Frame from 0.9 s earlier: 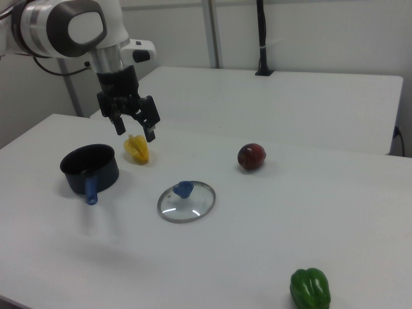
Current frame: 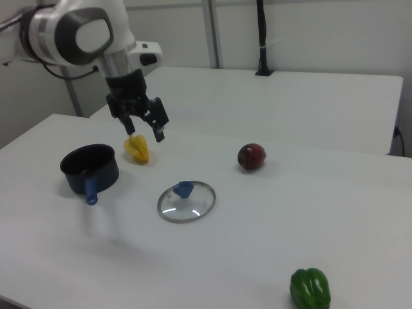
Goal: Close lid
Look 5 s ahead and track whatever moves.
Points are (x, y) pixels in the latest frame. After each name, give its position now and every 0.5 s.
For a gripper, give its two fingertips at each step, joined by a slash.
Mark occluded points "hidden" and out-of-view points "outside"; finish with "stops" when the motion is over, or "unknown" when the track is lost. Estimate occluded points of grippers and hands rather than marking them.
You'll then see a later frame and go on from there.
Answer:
glass lid with blue knob: (187, 201) (187, 201) (187, 201) (186, 201) (186, 201) (181, 191) (173, 175) (157, 163) (129, 159) (101, 155) (91, 155)
gripper: (161, 140)/(134, 134) (180, 166)/(155, 159) (190, 182)/(166, 175) (193, 193)/(169, 186) (193, 193)/(174, 187) (192, 193)/(176, 188) (191, 179)/(176, 174) (155, 148)/(140, 143) (105, 138)/(91, 134) (96, 145)/(82, 142) (93, 145)/(79, 143)

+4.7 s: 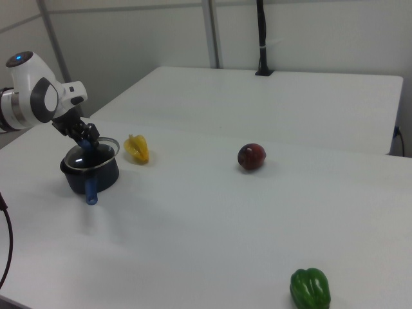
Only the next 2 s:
gripper: (97, 145)/(82, 142) (91, 146)/(77, 143) (92, 150)/(77, 148) (94, 148)/(72, 144) (115, 128)/(94, 124)

